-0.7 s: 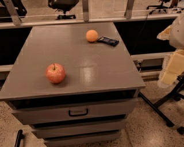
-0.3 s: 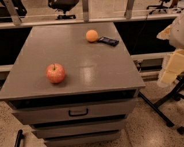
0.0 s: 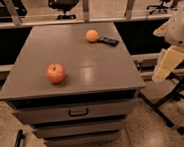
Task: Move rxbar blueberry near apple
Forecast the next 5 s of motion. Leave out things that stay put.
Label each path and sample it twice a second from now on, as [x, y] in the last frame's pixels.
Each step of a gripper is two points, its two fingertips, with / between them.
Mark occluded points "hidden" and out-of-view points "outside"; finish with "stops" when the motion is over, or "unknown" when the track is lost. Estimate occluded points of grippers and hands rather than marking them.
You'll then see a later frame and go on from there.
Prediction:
dark blue rxbar blueberry bar: [108, 41] [108, 41] [108, 41] [108, 41] [108, 41] [108, 41] [108, 41] [110, 42] [112, 40] [109, 40] [99, 45]
robot gripper with yellow fingers: [156, 80]/[154, 34] [138, 60]/[142, 22] [123, 47]/[130, 19] [112, 40]/[120, 21] [105, 42]/[114, 26] [103, 45]/[111, 30] [104, 45]/[108, 38] [108, 44]/[110, 39] [111, 42]/[112, 37] [110, 42]/[110, 37] [100, 48]/[100, 42]

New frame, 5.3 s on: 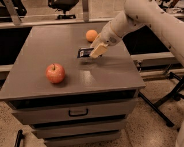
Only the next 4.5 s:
dark blue rxbar blueberry bar: [90, 53] [85, 56] [83, 59] [81, 61] [80, 62] [80, 63] [81, 65] [82, 67] stops
robot gripper with yellow fingers: [91, 56]/[91, 48] [86, 60]/[85, 50] [85, 62]/[83, 52] [83, 65]/[81, 54] [83, 66]/[80, 55] [82, 66]/[79, 55] [83, 70]/[79, 52] [87, 73]/[81, 46] [95, 73]/[87, 38] [105, 71]/[99, 33]

